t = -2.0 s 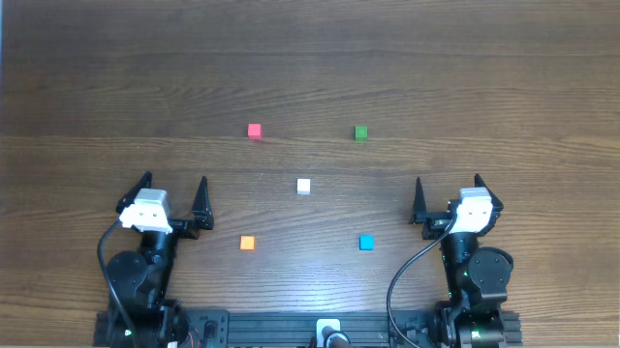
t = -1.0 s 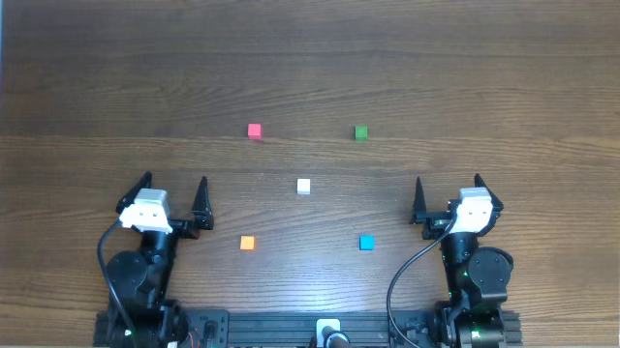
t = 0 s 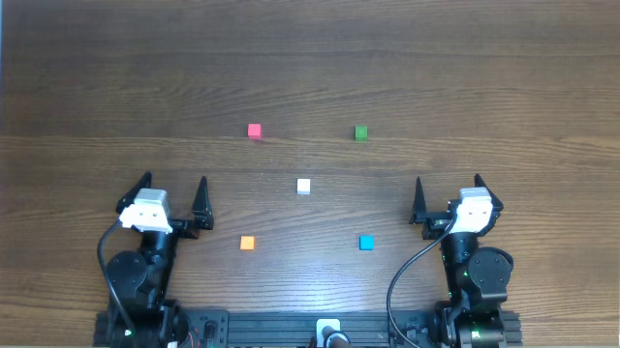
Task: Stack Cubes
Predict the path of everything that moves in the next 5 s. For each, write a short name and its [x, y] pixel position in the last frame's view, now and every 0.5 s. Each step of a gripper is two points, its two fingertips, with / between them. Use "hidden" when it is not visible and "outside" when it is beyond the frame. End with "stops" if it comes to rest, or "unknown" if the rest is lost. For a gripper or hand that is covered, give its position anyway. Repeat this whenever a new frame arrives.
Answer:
left gripper: [148, 172]/[204, 176] [151, 155]/[207, 159] [192, 120]/[247, 123] [217, 104]/[272, 108] [221, 118]/[274, 121] [228, 128]/[272, 130] [238, 131]/[267, 131] [244, 131]/[266, 131] [248, 133]/[265, 133] [263, 142]/[279, 142] [312, 162]/[328, 162]

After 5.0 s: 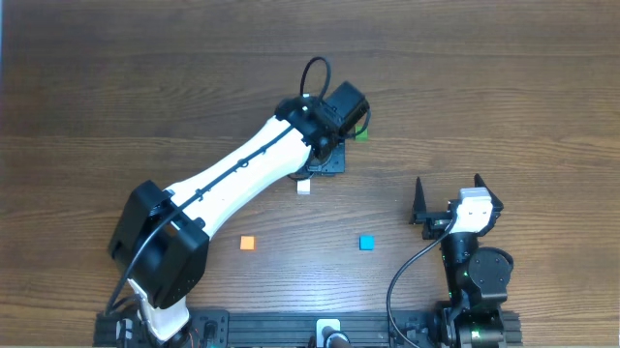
left gripper: [312, 162]/[328, 162] [301, 172]/[318, 172] [297, 179]/[313, 179] [296, 181]/[313, 181] [296, 182]/[314, 182] [295, 181]/[316, 181] [292, 178]/[321, 178] [290, 175]/[327, 175] [282, 179]/[326, 179] [255, 215]/[298, 215] [233, 244]/[274, 244]

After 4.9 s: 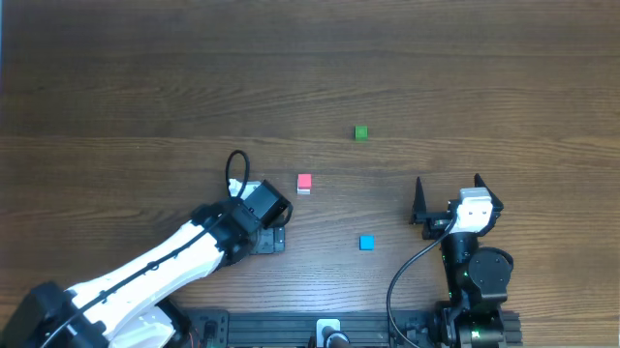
left gripper: [232, 244]/[276, 244] [235, 243]/[267, 243] [238, 243]/[259, 243] [239, 243]/[256, 243] [243, 238]/[260, 238] [283, 179]/[299, 179] [289, 178]/[306, 178] [295, 177]/[312, 177] [296, 178]/[313, 178] [295, 180]/[314, 180] [286, 165]/[320, 165]

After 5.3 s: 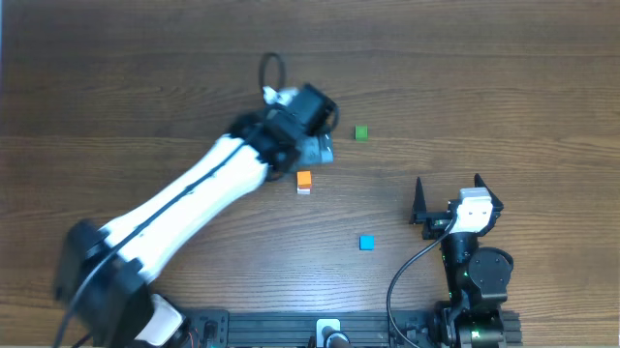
left gripper: [279, 154]/[324, 154] [158, 44]/[215, 47] [129, 114]/[189, 113] [117, 159]/[178, 157] [131, 166]/[189, 167] [141, 172]/[198, 175] stops
right gripper: [418, 177]/[477, 174] [418, 177]/[477, 174] [418, 177]/[477, 174] [418, 177]/[477, 174] [418, 177]/[477, 174] [418, 177]/[477, 174] [418, 177]/[477, 174] [412, 152]/[471, 147] [405, 128]/[465, 121] [379, 123]/[439, 119] [340, 131]/[398, 134]

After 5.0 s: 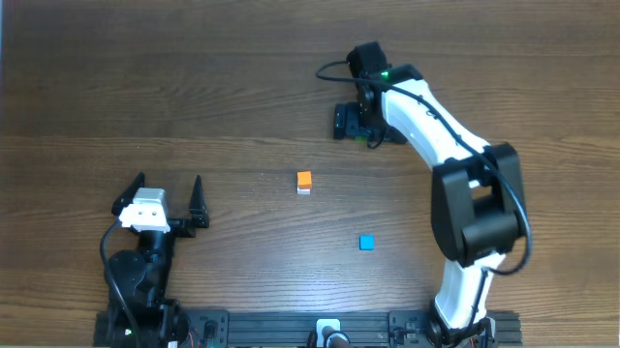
right gripper: [340, 131]/[398, 134] [339, 131]/[393, 134] [343, 133]/[388, 134] [350, 134]/[376, 134] [350, 136]/[366, 136] [336, 148]/[353, 148] [299, 181]/[316, 181] [285, 177]/[301, 177] [291, 175]/[307, 175] [294, 176]/[311, 176] [294, 176]/[313, 176]

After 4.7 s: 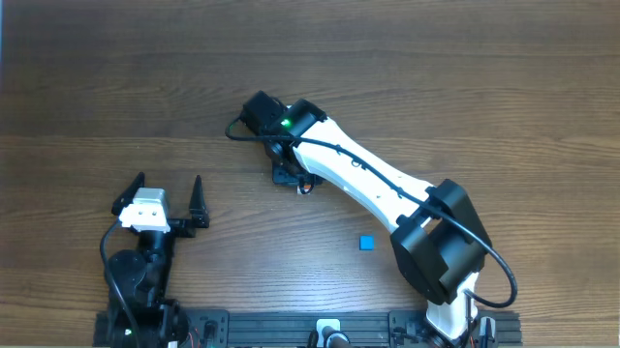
right gripper: [295, 176]/[312, 176] [293, 176]/[314, 176] [288, 176]/[317, 176] [286, 193]/[325, 192] [303, 223]/[348, 221] [336, 248]/[381, 247] [343, 247]/[389, 246] [343, 246]/[387, 245] [350, 245]/[381, 244] [357, 243]/[375, 243] [358, 243]/[374, 243]

